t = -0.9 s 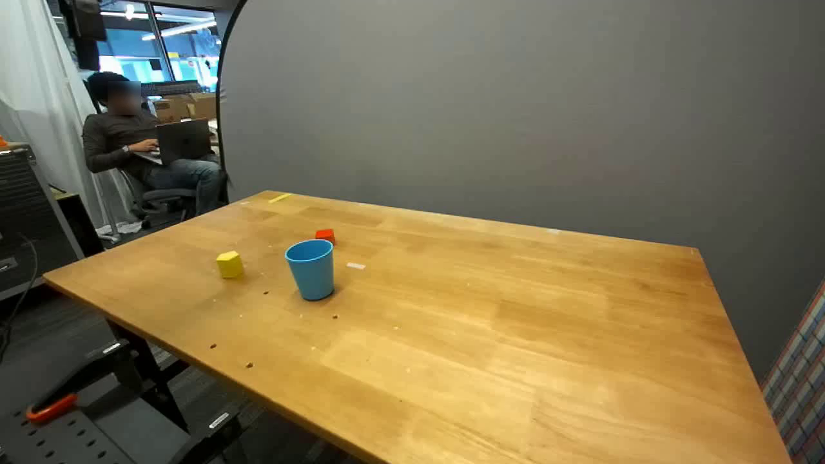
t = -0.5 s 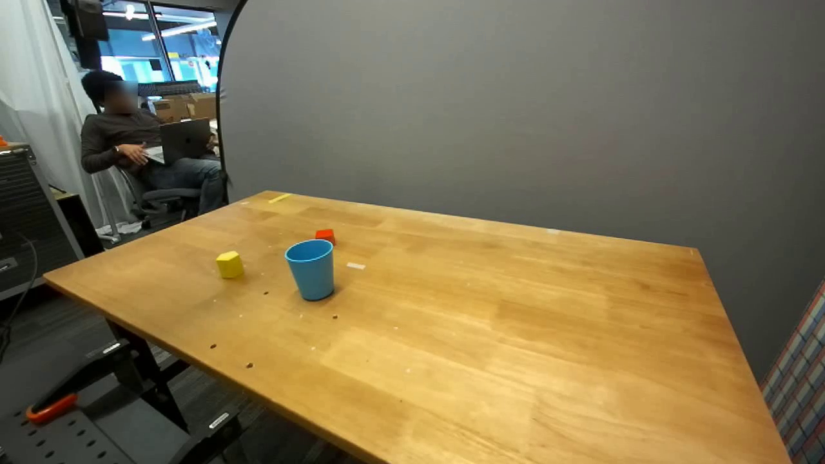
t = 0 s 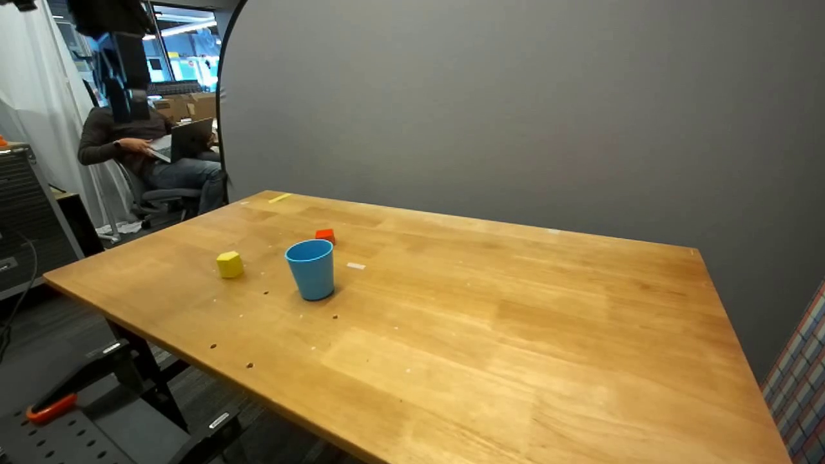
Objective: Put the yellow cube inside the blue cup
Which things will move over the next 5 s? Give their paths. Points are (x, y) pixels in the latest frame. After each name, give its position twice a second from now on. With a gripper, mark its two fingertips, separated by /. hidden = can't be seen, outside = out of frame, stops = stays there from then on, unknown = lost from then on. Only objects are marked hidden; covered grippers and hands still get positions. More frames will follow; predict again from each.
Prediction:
yellow block: (231, 264) (231, 264) (231, 264) (231, 264) (231, 264) (231, 263) (232, 262) (261, 195) (286, 179) (292, 209) (302, 236)
gripper: (143, 118)/(126, 122) (168, 206)/(146, 203) (201, 243)/(175, 243) (224, 253)/(196, 255) (240, 250)/(212, 252) (248, 259)/(225, 260) (239, 268)/(227, 267) (268, 198)/(260, 197) (290, 184)/(288, 182) (296, 213)/(297, 211) (300, 231)/(300, 229)

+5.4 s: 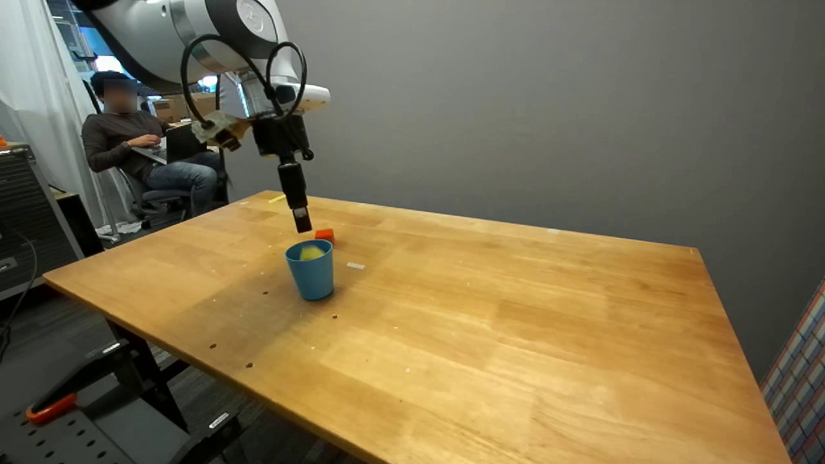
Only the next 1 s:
gripper: (306, 231)/(305, 227) (265, 211)/(262, 203) (181, 138)/(163, 142)

